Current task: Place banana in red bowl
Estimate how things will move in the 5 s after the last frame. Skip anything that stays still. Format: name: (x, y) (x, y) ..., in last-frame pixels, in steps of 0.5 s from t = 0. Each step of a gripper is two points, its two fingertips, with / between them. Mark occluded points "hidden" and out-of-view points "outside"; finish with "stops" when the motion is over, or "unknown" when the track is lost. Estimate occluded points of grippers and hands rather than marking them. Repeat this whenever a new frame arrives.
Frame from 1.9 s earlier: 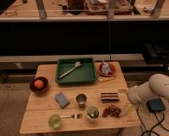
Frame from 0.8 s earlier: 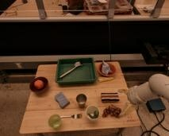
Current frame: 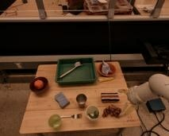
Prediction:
robot's right gripper: (120, 112)/(118, 91) (119, 106)/(117, 87) (113, 89)/(113, 74) (112, 83)/(112, 70) (116, 87)/(118, 73) (114, 88)/(118, 75) (111, 87)/(115, 75) (109, 87)/(114, 75) (108, 85)/(112, 76) (109, 81)/(110, 79) (110, 80)/(110, 80)

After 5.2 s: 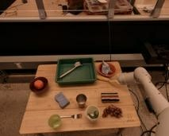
yellow banana: (105, 79) (104, 79) (104, 80) (105, 79) (107, 79) (112, 78) (118, 77) (123, 77) (124, 75) (122, 69) (113, 64)
red bowl: (107, 70) (107, 70) (107, 70) (107, 70) (107, 70) (109, 69) (110, 68) stops
crumpled silver wrapper: (106, 68) (106, 68) (106, 68) (106, 68) (106, 68) (108, 68) (109, 68) stops
robot's right gripper: (110, 80)/(110, 80) (110, 80)/(110, 80) (109, 80)/(110, 80) (110, 80)/(110, 79) (113, 79)/(113, 79) (118, 79)/(119, 78) (126, 78)/(126, 77) (130, 79)/(130, 78) (133, 77)/(134, 76) (129, 71)/(129, 70) (118, 65)/(119, 64)

